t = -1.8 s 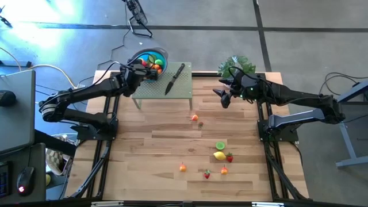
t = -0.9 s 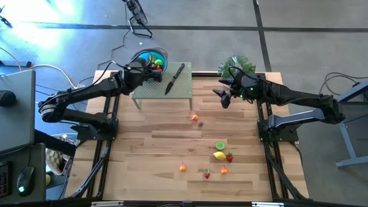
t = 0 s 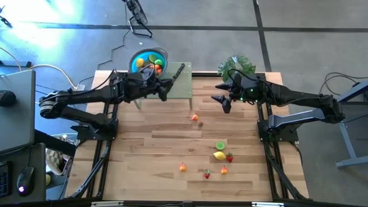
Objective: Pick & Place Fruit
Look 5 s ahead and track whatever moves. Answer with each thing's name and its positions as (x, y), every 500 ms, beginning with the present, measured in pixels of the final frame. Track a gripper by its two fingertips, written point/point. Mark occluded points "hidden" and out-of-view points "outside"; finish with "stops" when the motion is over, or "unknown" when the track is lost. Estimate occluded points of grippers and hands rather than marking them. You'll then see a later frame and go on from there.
robot's left gripper: (172, 80)/(172, 80) (175, 90)/(175, 90) (174, 101)/(174, 101) (171, 107)/(171, 107) (172, 110)/(172, 110) (165, 107)/(165, 107) (163, 107)/(163, 107) (163, 109)/(163, 109) stops
robot's right gripper: (211, 97)/(215, 88) (210, 99)/(214, 90) (210, 99)/(214, 90) (210, 102)/(213, 92) (210, 107)/(213, 97) (213, 108)/(217, 99) (213, 123)/(217, 116) (215, 143)/(220, 135) (219, 158)/(225, 150) (218, 160)/(224, 152) (217, 160)/(222, 152)

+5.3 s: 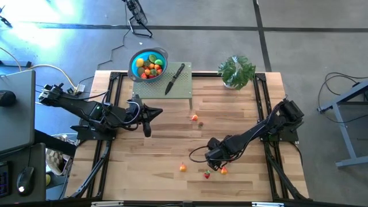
yellow lemon: hidden hidden hidden hidden (206, 152) (196, 144) (190, 134) (189, 122) (188, 109) (188, 102) (188, 102)
robot's left gripper: (163, 111)/(163, 111) (163, 111)/(163, 111) (163, 111)/(163, 111) (163, 110)/(163, 110) (162, 99)/(166, 106) (168, 102)/(170, 107) (169, 98)/(170, 106) (181, 94)/(180, 103) (185, 95)/(183, 108) (190, 98)/(189, 111) (191, 97)/(191, 110)
robot's right gripper: (215, 159)/(221, 151) (217, 160)/(223, 152) (217, 159)/(221, 153) (213, 164)/(216, 158) (206, 157)/(209, 150) (193, 152)/(195, 146) (187, 133)/(186, 129) (185, 114)/(184, 110) (186, 107)/(185, 106) stops

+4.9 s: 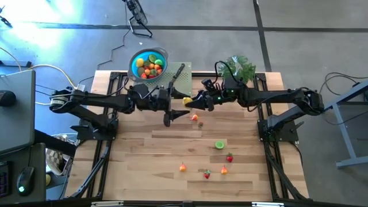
yellow lemon: (188, 102) (188, 101) (188, 100) (188, 99) (188, 100) (188, 101) (187, 101) (181, 96) (170, 84) (162, 72) (155, 61)
robot's left gripper: (191, 98)/(190, 112) (194, 97)/(194, 110) (194, 97)/(195, 110) (194, 98)/(195, 107) (194, 99)/(195, 108) (195, 100)/(195, 108) (195, 100)/(195, 109) (189, 93)/(190, 102) (175, 79)/(178, 87) (163, 66)/(169, 71) (157, 57)/(163, 61)
robot's right gripper: (186, 105)/(185, 103) (186, 104)/(185, 103) (186, 104)/(185, 103) (186, 104)/(185, 103) (186, 104)/(185, 103) (186, 105)/(185, 103) (189, 105)/(186, 103) (195, 101)/(191, 99) (197, 96)/(192, 93) (198, 87)/(194, 84) (200, 80)/(197, 77)

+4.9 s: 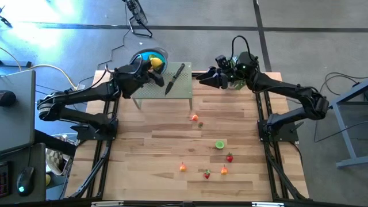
yellow lemon: (156, 62) (148, 55) (141, 58) (140, 61) (142, 63) (146, 67) (147, 67) hidden (147, 67) stops
robot's left gripper: (158, 58)/(164, 62) (150, 53)/(156, 55) (142, 60)/(148, 61) (140, 65)/(147, 65) (143, 58)/(151, 58) (155, 51)/(159, 54) (156, 52)/(160, 54) (163, 60)/(167, 63) (172, 77)/(175, 81) (169, 83)/(172, 88) (157, 82)/(160, 88)
robot's right gripper: (200, 81)/(196, 78) (200, 66)/(200, 63) (201, 61)/(202, 58) (201, 62)/(202, 58) (201, 63)/(202, 59) (201, 70)/(200, 65) (202, 72)/(200, 66) (201, 75)/(199, 70) (196, 99)/(194, 94) (199, 111)/(204, 106) (194, 124)/(203, 121)

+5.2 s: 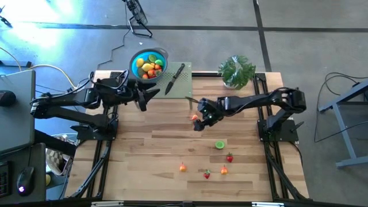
small red strawberry: hidden hidden hidden hidden hidden hidden (189, 112) (187, 94) (186, 89) stops
robot's left gripper: (157, 84)/(160, 89) (157, 85)/(160, 91) (157, 85)/(160, 91) (157, 85)/(160, 91) (157, 85)/(160, 91) (157, 85)/(160, 91) (157, 85)/(160, 90) (157, 85)/(160, 89) (168, 88)/(171, 93) (170, 84)/(172, 91) (178, 81)/(181, 93)
robot's right gripper: (194, 129)/(203, 125) (197, 130)/(205, 127) (199, 130)/(205, 127) (199, 129)/(203, 127) (201, 128)/(202, 128) (200, 130)/(200, 130) (193, 119)/(193, 119) (190, 97)/(190, 97) (190, 94)/(190, 94) stops

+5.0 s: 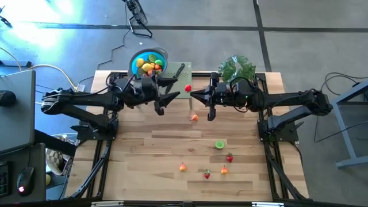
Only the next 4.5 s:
robot's left gripper: (178, 81)/(181, 93) (187, 84)/(188, 96) (195, 85)/(196, 98) (197, 87)/(198, 99) (195, 88)/(195, 97) (194, 85)/(196, 93) (194, 85)/(195, 93) (194, 86)/(195, 91) stops

